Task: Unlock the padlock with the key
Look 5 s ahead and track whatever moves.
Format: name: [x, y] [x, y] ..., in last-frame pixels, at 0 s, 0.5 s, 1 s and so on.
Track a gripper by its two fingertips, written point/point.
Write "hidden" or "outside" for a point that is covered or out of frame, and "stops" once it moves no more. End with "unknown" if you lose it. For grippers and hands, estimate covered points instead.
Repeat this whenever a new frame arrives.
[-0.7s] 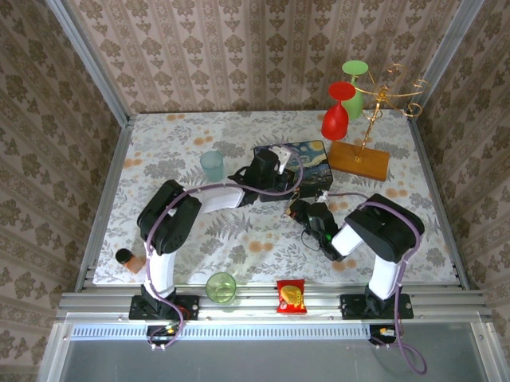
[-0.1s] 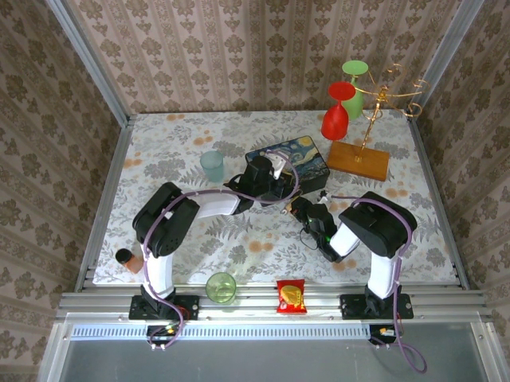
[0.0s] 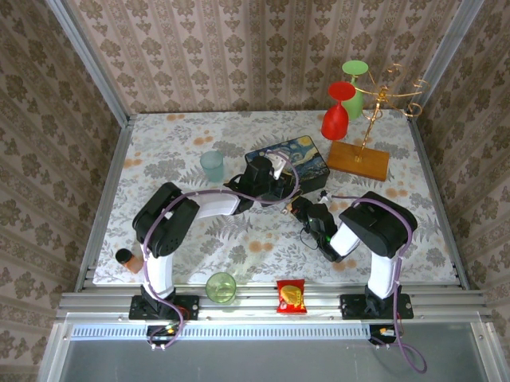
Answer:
Starry Night box: [288, 169] [286, 170] [285, 170] [285, 170] [285, 170] [284, 169] [280, 169] [275, 169] stops
brass padlock: [293, 202] [294, 203] [294, 204] [296, 203] [301, 199] [306, 194] [313, 190] [323, 189] [331, 206] [339, 222] [329, 224]
small silver key: [284, 212] [285, 212] [286, 213] [287, 213] hidden [297, 201] [305, 198] [317, 199] [331, 221] [340, 238] [331, 237]
robot's left gripper: [286, 175]/[289, 177] [282, 175]/[293, 185] [275, 180]/[285, 194] [275, 182]/[282, 194] [275, 183]/[281, 195] [274, 184]/[279, 195] [265, 184]/[271, 196] [250, 182]/[259, 197] [239, 175]/[253, 192] [232, 184]/[253, 197] [232, 192]/[253, 204]
robot's right gripper: [297, 197]/[297, 197] [297, 196]/[297, 197] [297, 198]/[297, 199] [298, 198]/[298, 198] [300, 196]/[300, 196] [306, 192]/[306, 192] [313, 191]/[313, 191] [326, 183]/[327, 184] [332, 208]/[332, 208] [340, 220]/[340, 220] [326, 220]/[326, 220]

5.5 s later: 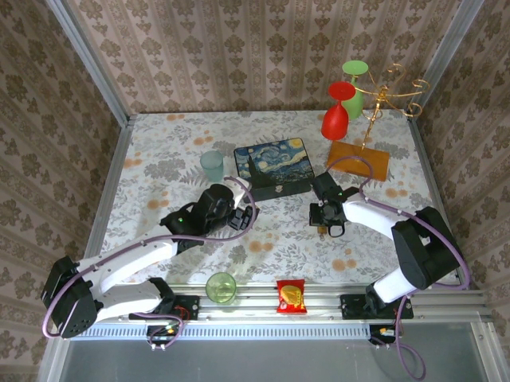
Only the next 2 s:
robot's left gripper: [234, 195]/[254, 207] [217, 189]/[244, 200] [155, 193]/[187, 192] [142, 197]/[172, 194] [148, 191]/[175, 189]
robot's right gripper: [318, 219]/[319, 220] [317, 217]/[321, 217] [327, 182]/[355, 185] [353, 184]/[380, 188] [349, 176]/[376, 180]

